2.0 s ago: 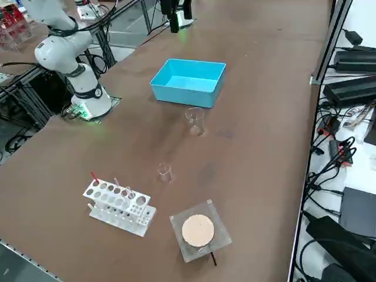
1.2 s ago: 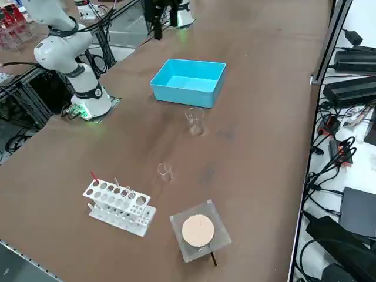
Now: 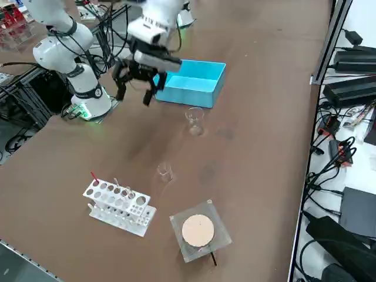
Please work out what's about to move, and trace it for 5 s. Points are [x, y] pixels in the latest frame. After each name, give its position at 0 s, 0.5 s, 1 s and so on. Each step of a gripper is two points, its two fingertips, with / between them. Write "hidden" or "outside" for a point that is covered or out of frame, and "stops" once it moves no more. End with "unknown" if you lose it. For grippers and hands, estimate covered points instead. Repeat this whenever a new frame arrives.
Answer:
gripper: [118, 100]/[145, 105] [114, 125]/[141, 136] [117, 143]/[143, 153] [115, 156]/[140, 165] [113, 162]/[136, 169] [105, 177]/[128, 183] [105, 180]/[124, 185] [103, 185]/[120, 189] [106, 186]/[119, 189] [109, 186]/[119, 189] [112, 188]/[118, 189]

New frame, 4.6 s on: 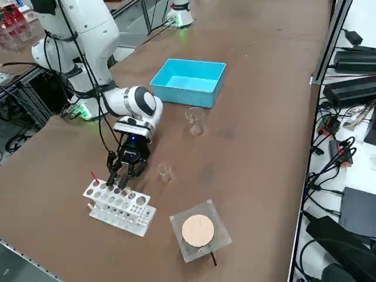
glass stirring rod: [121, 193] [121, 193] [121, 193] [118, 188] [114, 178] [131, 143] [153, 109] [172, 103] [191, 98] [190, 107] [190, 113]
gripper: [110, 186]/[119, 189] [113, 188]/[117, 189] [113, 188]/[116, 189] [111, 182]/[112, 182] [106, 171]/[107, 172] [114, 144]/[116, 144] [149, 96]/[151, 96] [174, 86]/[175, 86] [185, 92]/[186, 93] [185, 101]/[185, 102] [183, 109]/[184, 109]

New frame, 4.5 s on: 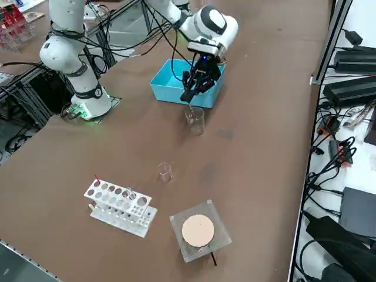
glass stirring rod: [190, 107] [190, 113] [191, 117] [192, 118] [193, 119] [195, 118] stops
gripper: [185, 101]/[185, 102] [183, 109]/[184, 109] [184, 111]/[186, 111] [187, 110]/[189, 111] [186, 110]/[193, 113] [181, 101]/[199, 109] [178, 86]/[197, 97] [163, 93]/[183, 106] [128, 121]/[150, 134] [105, 150]/[127, 161] [93, 165]/[115, 174]

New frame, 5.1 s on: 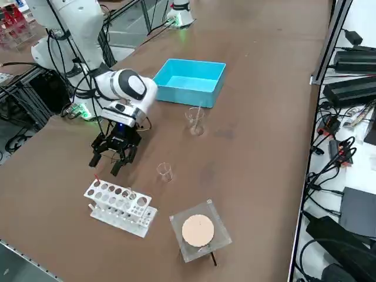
gripper: [91, 166]/[113, 175] [84, 172]/[107, 180] [83, 175]/[105, 183] [85, 178]/[102, 184] [90, 181]/[97, 184] [91, 182]/[96, 184] [93, 183]/[96, 183] [95, 182]/[96, 183] [94, 181]/[96, 182] stops

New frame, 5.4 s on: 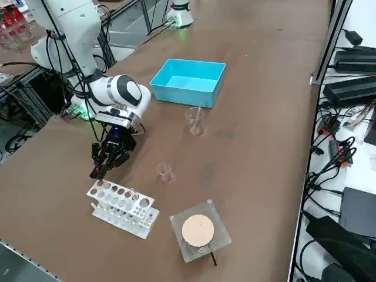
red plastic spoon: [102, 182] [101, 181] [100, 180] [100, 178] [98, 176] [97, 174] [95, 173] [106, 167] [119, 159] [133, 152] [159, 150]
gripper: [95, 179]/[96, 179] [95, 178]/[96, 179] [94, 177]/[95, 177] [93, 175]/[95, 175] [92, 174]/[94, 174] [91, 172]/[92, 172] [89, 169]/[90, 170] [90, 162]/[91, 162] [106, 149]/[108, 149] [127, 147]/[129, 148] [154, 148]/[156, 148]

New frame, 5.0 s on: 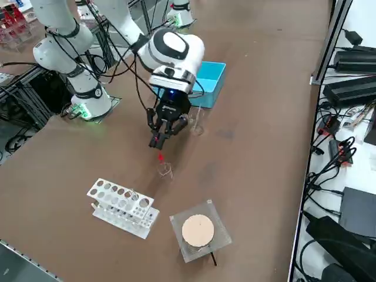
red plastic spoon: [159, 150] [160, 155] [161, 159] [162, 160] [162, 166] [163, 172] stops
gripper: [154, 148]/[156, 148] [156, 155]/[157, 155] [156, 156]/[157, 157] [156, 158]/[157, 159] [154, 159]/[160, 161] [150, 148]/[173, 156] [146, 130]/[171, 140] [146, 95]/[170, 110] [148, 72]/[173, 83] [162, 58]/[182, 55] [177, 51]/[192, 39]

